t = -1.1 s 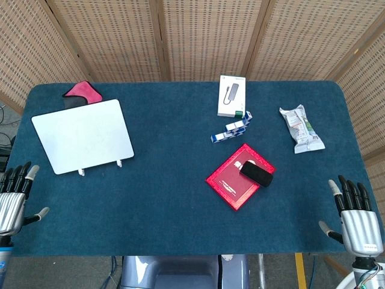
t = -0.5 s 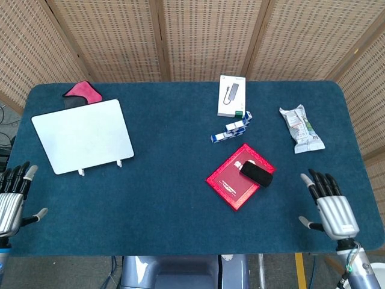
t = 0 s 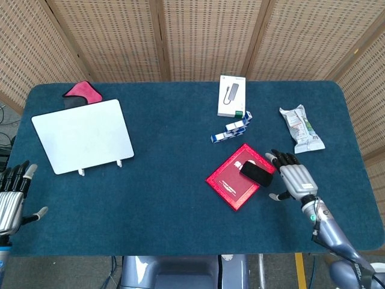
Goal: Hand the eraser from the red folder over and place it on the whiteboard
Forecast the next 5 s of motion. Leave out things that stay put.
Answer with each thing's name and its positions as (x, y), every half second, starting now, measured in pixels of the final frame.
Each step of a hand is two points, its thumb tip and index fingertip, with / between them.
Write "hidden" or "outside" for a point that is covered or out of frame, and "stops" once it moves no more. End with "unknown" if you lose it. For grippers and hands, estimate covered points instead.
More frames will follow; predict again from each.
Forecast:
black eraser: (256, 173) (256, 173) (257, 172) (239, 171) (199, 181) (170, 190) stops
left robot hand: (46, 208)/(35, 165) (45, 207)/(33, 163) (45, 206)/(32, 162) (45, 205)/(33, 161) (44, 204)/(31, 160) (41, 203)/(27, 159) (45, 203)/(32, 159) (61, 203)/(55, 159) (98, 203)/(105, 162) (143, 202)/(158, 167) (165, 200)/(179, 173)
right robot hand: (270, 195)/(266, 154) (258, 186)/(256, 148) (254, 182)/(256, 154) (239, 181)/(237, 155) (201, 191)/(193, 165) (170, 201)/(159, 171) (184, 189)/(170, 150) (247, 177)/(243, 135) (314, 196)/(327, 154) (326, 203)/(340, 160) (327, 203)/(341, 160)

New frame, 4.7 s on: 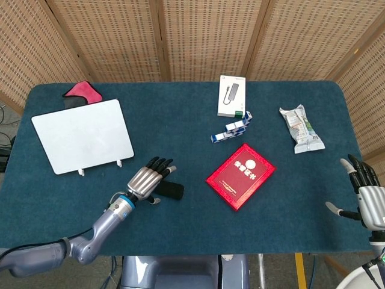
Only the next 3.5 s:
black eraser: (168, 189) (168, 189) (138, 164) (107, 141) (78, 134) (82, 135) stops
left robot hand: (159, 200)/(176, 168) (168, 200)/(181, 177) (140, 174)/(148, 152) (111, 152)/(114, 130) (85, 144)/(81, 119) (89, 144)/(82, 107) (86, 147)/(73, 110) (75, 167)/(60, 125)
right robot hand: (327, 203)/(341, 160) (327, 203)/(341, 160) (324, 204)/(337, 161) (322, 206)/(334, 162) (319, 207)/(329, 163) (319, 207)/(328, 163) (319, 208)/(328, 164) (318, 210)/(328, 167)

